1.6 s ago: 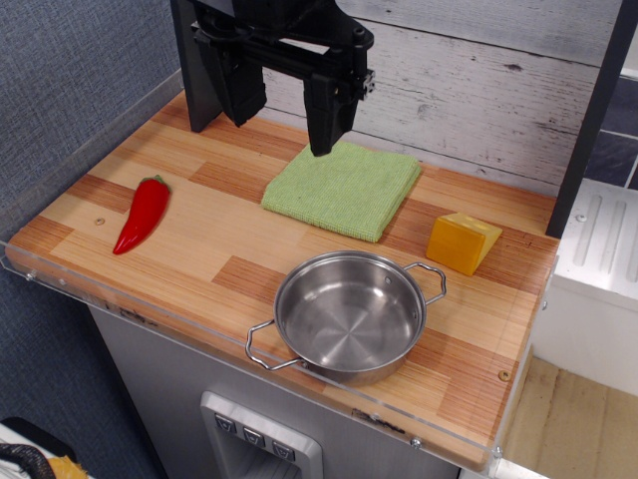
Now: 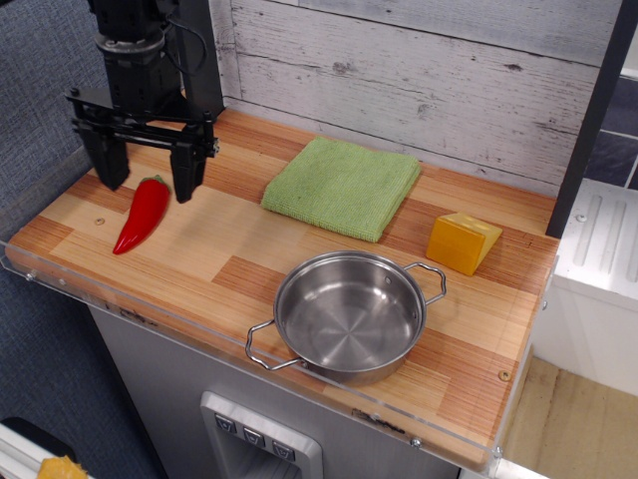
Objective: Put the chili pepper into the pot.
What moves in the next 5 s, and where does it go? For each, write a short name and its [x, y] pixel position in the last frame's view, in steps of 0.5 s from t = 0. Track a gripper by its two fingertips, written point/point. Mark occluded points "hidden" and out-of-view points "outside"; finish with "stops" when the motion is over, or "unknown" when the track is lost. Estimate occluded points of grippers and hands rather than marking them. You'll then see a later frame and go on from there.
red chili pepper: [145, 213] [145, 213] [141, 213] [129, 213] [123, 208] [138, 196] [194, 198] [312, 230] [369, 284] [370, 299] [362, 309]
black robot gripper: [114, 189]/[183, 202] [99, 203]/[164, 210] [92, 215]/[155, 218] [97, 220]/[153, 223] [105, 215]/[144, 217] [120, 203]/[160, 206] [174, 205]/[219, 207] [291, 237]/[338, 241] [352, 287]/[398, 295] [352, 302]/[398, 311] [318, 299]/[392, 309]

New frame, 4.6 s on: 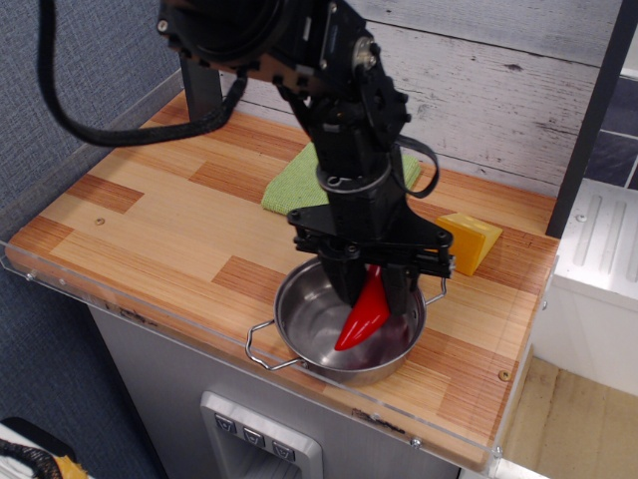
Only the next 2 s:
black robot gripper: [352, 304]/[398, 314] [316, 293]/[391, 303] [309, 259]/[387, 273] [301, 225]/[383, 242] [296, 205]/[381, 224]

